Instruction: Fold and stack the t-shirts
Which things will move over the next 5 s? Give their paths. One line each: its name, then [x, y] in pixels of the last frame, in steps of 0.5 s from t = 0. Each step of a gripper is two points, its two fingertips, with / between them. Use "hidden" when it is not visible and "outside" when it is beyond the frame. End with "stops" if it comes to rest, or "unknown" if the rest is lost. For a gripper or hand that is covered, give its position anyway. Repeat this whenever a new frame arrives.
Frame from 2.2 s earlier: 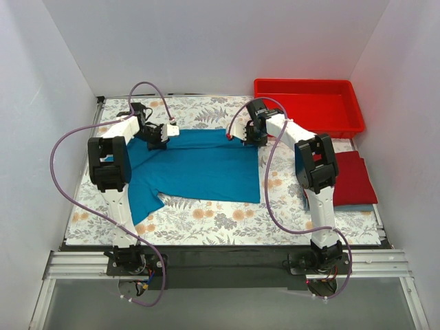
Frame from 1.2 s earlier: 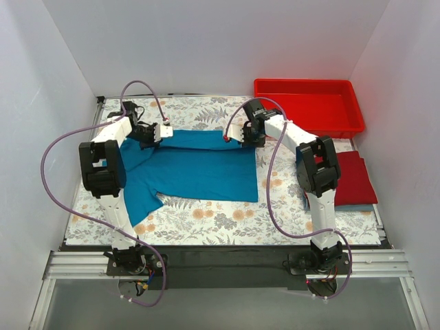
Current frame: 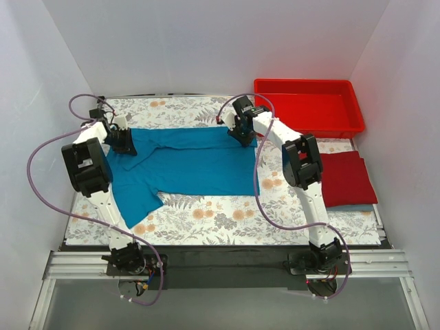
teal t-shirt: [177, 167] [176, 155] [176, 155] [177, 155] [177, 155] [176, 158] [174, 166] [174, 171] [179, 161] [179, 158] [179, 156]
robot's left gripper: [135, 154]/[137, 154] [133, 143]/[139, 143] [118, 162]/[124, 164] [119, 168]/[124, 171] [121, 175]/[125, 180] [122, 187]/[124, 196] [121, 193]/[121, 194] [110, 201]/[110, 202] [108, 167]/[109, 168] [116, 152]/[117, 152] [115, 150]/[116, 150]
robot's right gripper: [245, 146]/[246, 144] [243, 150]/[248, 137] [244, 178]/[245, 170] [249, 187]/[250, 181] [250, 182]/[250, 182] [250, 182]/[250, 182] [249, 183]/[249, 183] [252, 197]/[252, 197] [252, 175]/[252, 175] [252, 161]/[252, 161] [250, 153]/[250, 153]

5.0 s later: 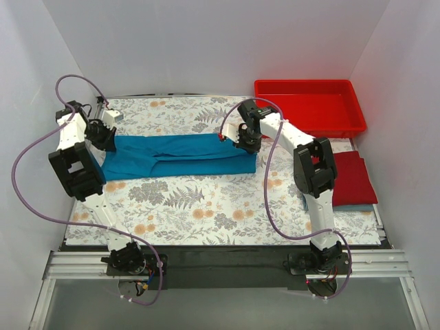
robot's left gripper: [115, 150]/[116, 150] [120, 151]/[121, 152] [108, 156]/[114, 155] [131, 167]/[139, 167] [148, 167]/[157, 169] [152, 166]/[154, 167] [152, 164]/[153, 165] [152, 149]/[156, 150] [150, 166]/[158, 169] [153, 156]/[154, 157] [156, 147]/[159, 148]
robot's right gripper: [250, 153]/[250, 153] [252, 159]/[253, 149] [248, 157]/[250, 150] [243, 171]/[245, 167] [243, 174]/[245, 171] [253, 169]/[258, 165] [252, 174]/[256, 172] [255, 177]/[255, 177] stops

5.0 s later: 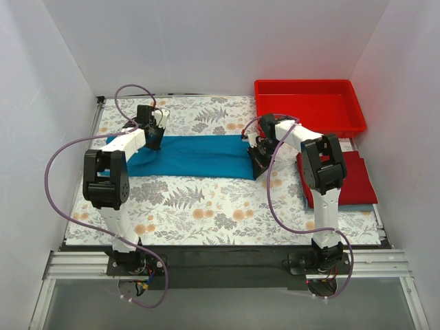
teal t-shirt: [179, 157] [181, 157] [181, 157] [188, 160] [197, 163] [200, 166] [204, 162] stops
robot's left gripper: [156, 147]/[158, 147] [141, 146]/[150, 147] [134, 161]/[141, 160] [140, 149]/[146, 149] [162, 129]/[171, 131] [173, 138]/[181, 138] [193, 127]/[202, 129] [181, 111]/[196, 123] [179, 194]/[182, 214] [183, 214]/[181, 229] [190, 216]/[189, 221]
robot's right gripper: [255, 178]/[255, 178] [258, 178]/[260, 177] [244, 158]/[245, 157] [242, 184]/[242, 183] [215, 192]/[215, 190] [226, 203]/[226, 203] [212, 208]/[213, 205] [212, 164]/[214, 142] [233, 215]/[227, 194] [230, 217]/[226, 208] [228, 221]/[224, 213]

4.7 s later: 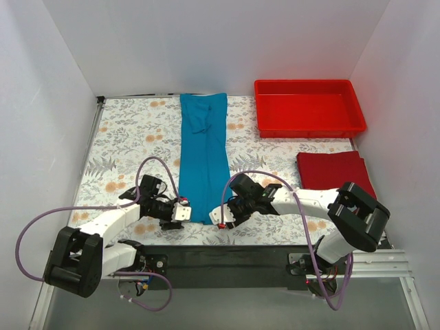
teal t-shirt: [205, 160] [205, 160] [205, 160] [205, 159] [204, 158] [204, 151] [204, 141] [204, 138] stops
robot's left gripper: [186, 213]/[184, 227] [191, 216]/[190, 220] [187, 213]/[185, 224] [185, 216]/[184, 221] [187, 217]/[186, 219] [189, 181]/[190, 182] [189, 149]/[190, 150] [189, 145]/[189, 147] [184, 134]/[188, 142] [178, 144]/[182, 155] [186, 165]/[188, 176]
robot's right gripper: [230, 220]/[226, 212] [228, 223]/[222, 211] [236, 228]/[228, 215] [227, 219]/[226, 219] [224, 219]/[224, 219] [218, 178]/[218, 178] [217, 147]/[217, 147] [216, 141]/[216, 141] [217, 142]/[216, 132] [222, 140]/[222, 132] [225, 178]/[224, 171]

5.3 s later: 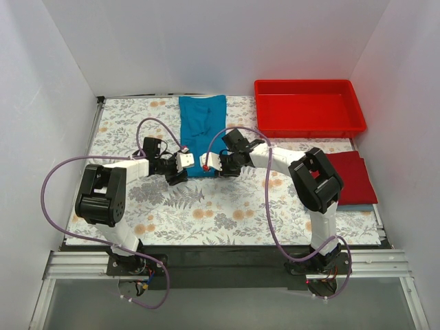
teal t-shirt: [203, 137] [203, 136] [203, 130] [203, 171] [204, 173] [206, 171] [208, 169] [207, 192] [205, 194] [206, 193] [207, 198]
robot's left gripper: [186, 169]/[188, 180] [187, 170]/[187, 171] [186, 156]/[186, 157] [183, 175]/[184, 177] [185, 166]/[185, 168] [185, 147]/[185, 148] [188, 154]/[188, 155] [187, 178]/[187, 180] [182, 180]/[182, 181] [184, 176]/[184, 177] [192, 179]/[193, 180]
robot's right gripper: [225, 176]/[224, 171] [224, 171]/[224, 171] [223, 151]/[223, 151] [223, 171]/[223, 171] [228, 162]/[228, 162] [225, 143]/[225, 143] [226, 148]/[226, 148] [226, 182]/[226, 182] [222, 169]/[222, 169] [223, 172]/[223, 172] [232, 186]/[232, 186]

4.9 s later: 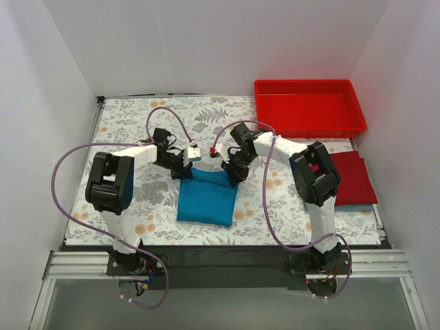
robot's left gripper: [192, 176]/[192, 178] [185, 163]/[187, 173] [206, 166]/[206, 179] [210, 176]/[210, 180] [207, 179]/[207, 181] [206, 175]/[206, 177] [207, 169]/[207, 171] [193, 148]/[198, 157] [185, 164]/[192, 169] [183, 167]/[190, 171] [186, 169]/[188, 171]
robot's right gripper: [232, 185]/[232, 185] [226, 181]/[228, 173] [225, 152]/[225, 152] [217, 158]/[217, 158] [208, 176]/[208, 176] [209, 185]/[209, 185] [210, 186]/[210, 186] [216, 170]/[220, 165] [233, 173]/[237, 167] [235, 180]/[238, 175] [233, 177]/[233, 177]

